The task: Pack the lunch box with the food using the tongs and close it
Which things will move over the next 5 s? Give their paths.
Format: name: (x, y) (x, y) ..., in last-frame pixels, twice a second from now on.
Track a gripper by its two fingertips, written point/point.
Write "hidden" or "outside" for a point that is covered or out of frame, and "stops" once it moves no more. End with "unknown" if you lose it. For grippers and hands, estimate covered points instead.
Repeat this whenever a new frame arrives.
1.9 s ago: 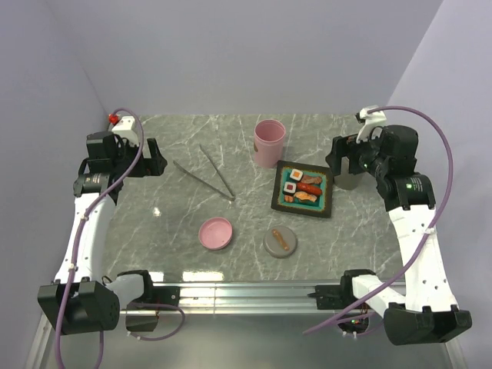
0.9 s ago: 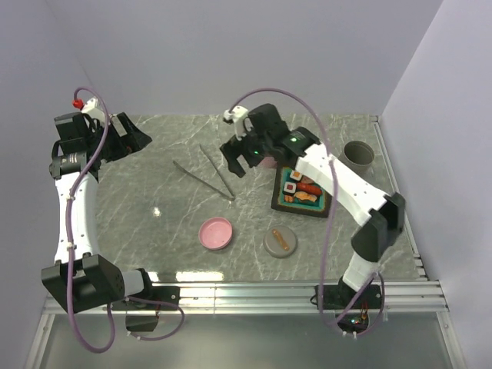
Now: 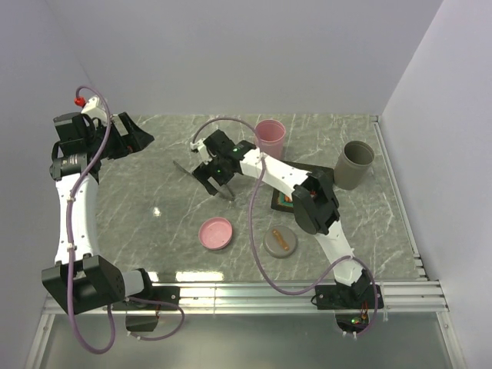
robot's left gripper: (131, 144)/(152, 137) (131, 144)/(153, 137) (131, 144)/(153, 137) (132, 145)/(153, 137) (132, 146)/(153, 139) (133, 150)/(154, 142) (132, 150)/(154, 143) (132, 152)/(154, 145) (132, 152)/(154, 145) (134, 152)/(156, 145) (142, 148)/(162, 147)
robot's right gripper: (211, 192)/(226, 177) (211, 197)/(227, 182) (207, 193)/(222, 179) (205, 188)/(218, 176) (204, 184)/(214, 175) (206, 186)/(215, 178) (219, 197)/(228, 188) (216, 197)/(228, 185) (211, 197)/(225, 184) (216, 196)/(225, 188) (214, 179)/(223, 170)

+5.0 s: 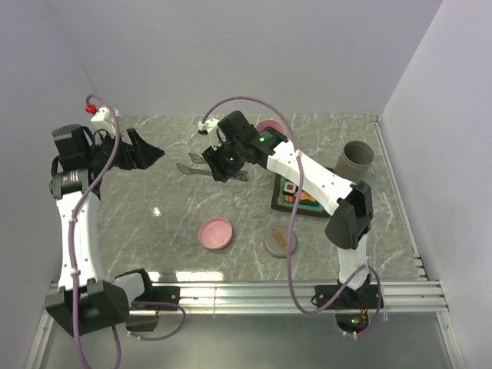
metal tongs: (212, 168) (214, 177) (215, 185) (216, 191) (217, 191) (217, 190) (220, 181) (269, 178) (317, 189) (321, 178) (317, 176)
robot's left gripper: (143, 150)/(163, 151) (159, 165)/(175, 190) (180, 175)/(190, 202) (193, 178)/(198, 199) (194, 181)/(198, 195) (195, 179)/(199, 197) (191, 162)/(204, 192) (183, 146)/(201, 169) (188, 147)/(204, 164) stops
robot's right gripper: (215, 179)/(224, 170) (220, 188)/(227, 179) (214, 197)/(219, 190) (211, 200)/(216, 194) (211, 200)/(215, 194) (211, 200)/(215, 194) (220, 191)/(225, 185) (277, 187)/(285, 177) (321, 200)/(331, 192) (321, 186)/(332, 181) (315, 181)/(329, 177)

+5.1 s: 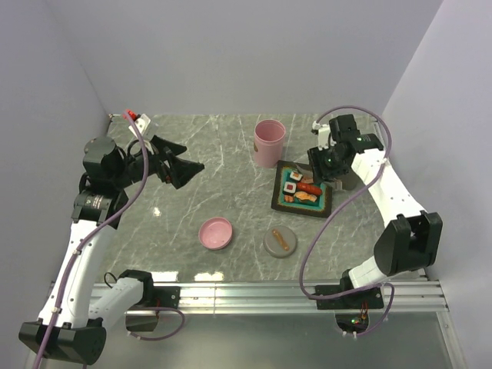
metal tongs: (316, 176) (311, 178) (307, 179) (307, 179) (309, 177) (311, 159) (305, 147) (294, 136) (291, 133) (309, 171) (309, 195)
sushi roll with orange centre: (296, 175) (296, 174) (296, 174) (296, 174) (297, 170) (294, 147) (288, 139) (277, 138) hidden hidden hidden
robot's left gripper: (186, 148)/(203, 164) (185, 148)/(202, 165) (185, 149)/(202, 166) (185, 150)/(202, 167) (185, 150)/(202, 166) (186, 153)/(203, 169) (187, 152)/(203, 165) (183, 148)/(200, 156) stops
robot's right gripper: (314, 181)/(327, 177) (307, 182)/(321, 177) (307, 186)/(321, 181) (308, 189)/(319, 184) (310, 183)/(319, 179) (310, 164)/(319, 160) (301, 130)/(310, 126) (292, 141)/(302, 137) (291, 142)/(304, 136) (312, 182)/(325, 174) (309, 204)/(320, 197)

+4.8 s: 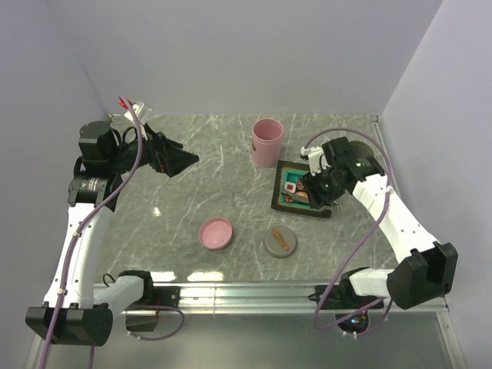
metal tongs: (311, 196) (307, 194) (306, 194) (307, 193) (305, 186) (308, 159) (296, 133) (292, 129) (301, 147) (310, 183) (316, 197)
sushi roll with red centre: (290, 188) (290, 187) (291, 187) (291, 186) (288, 179) (287, 147) (273, 125) hidden hidden hidden hidden
robot's left gripper: (182, 145)/(198, 156) (182, 144)/(197, 155) (182, 144)/(197, 154) (182, 143)/(198, 153) (182, 142)/(198, 153) (180, 139)/(197, 149) (176, 136)/(194, 144) (176, 134)/(193, 141) (176, 134)/(193, 141) (181, 147)/(197, 156) (182, 150)/(197, 161)
robot's right gripper: (311, 206)/(323, 198) (307, 202)/(319, 195) (306, 201)/(317, 195) (309, 202)/(318, 198) (307, 191)/(315, 187) (310, 169)/(319, 165) (296, 134)/(304, 130) (291, 138)/(302, 133) (297, 148)/(309, 141) (314, 197)/(324, 189) (323, 209)/(331, 200)

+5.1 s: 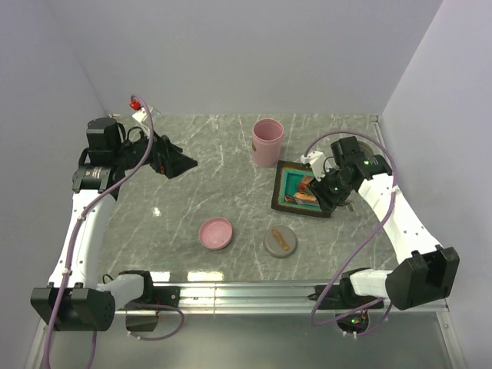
metal tongs: (317, 198) (314, 197) (312, 197) (309, 199) (309, 188) (344, 155) (393, 157) (380, 161) (347, 176) (336, 193) (340, 192)
small orange shrimp piece: (288, 198) (288, 198) (288, 198) (289, 196) (288, 182) (319, 138) (372, 142) (357, 158) hidden hidden hidden
robot's right gripper: (322, 208)/(330, 199) (317, 206)/(324, 198) (316, 206)/(322, 198) (313, 208)/(318, 201) (311, 197)/(316, 191) (342, 164)/(350, 160) (390, 164)/(398, 162) (382, 168)/(392, 165) (353, 177)/(361, 172) (340, 202)/(346, 196) (343, 199)/(349, 193)

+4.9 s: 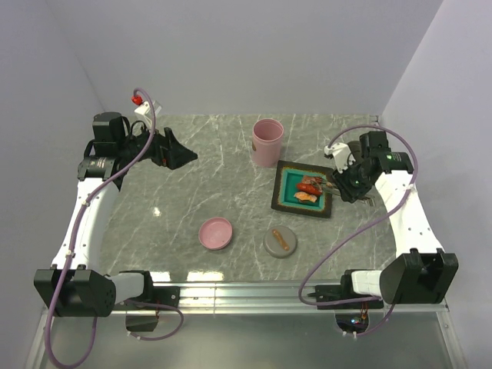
metal tongs: (341, 192) (336, 192) (334, 191) (331, 190) (329, 188) (337, 176) (362, 165) (395, 161) (392, 161) (387, 158) (339, 188)
red sausage: (309, 188) (309, 188) (307, 186) (304, 184) (301, 182) (308, 166) (332, 151) (367, 142) (365, 147) hidden hidden
robot's right gripper: (343, 199)/(349, 193) (340, 201)/(347, 194) (339, 201)/(345, 194) (336, 201)/(342, 195) (331, 198)/(335, 193) (328, 189)/(332, 184) (365, 172)/(372, 169) (395, 169)/(402, 165) (392, 169)/(398, 166) (389, 160)/(402, 153) (334, 190)/(341, 182)

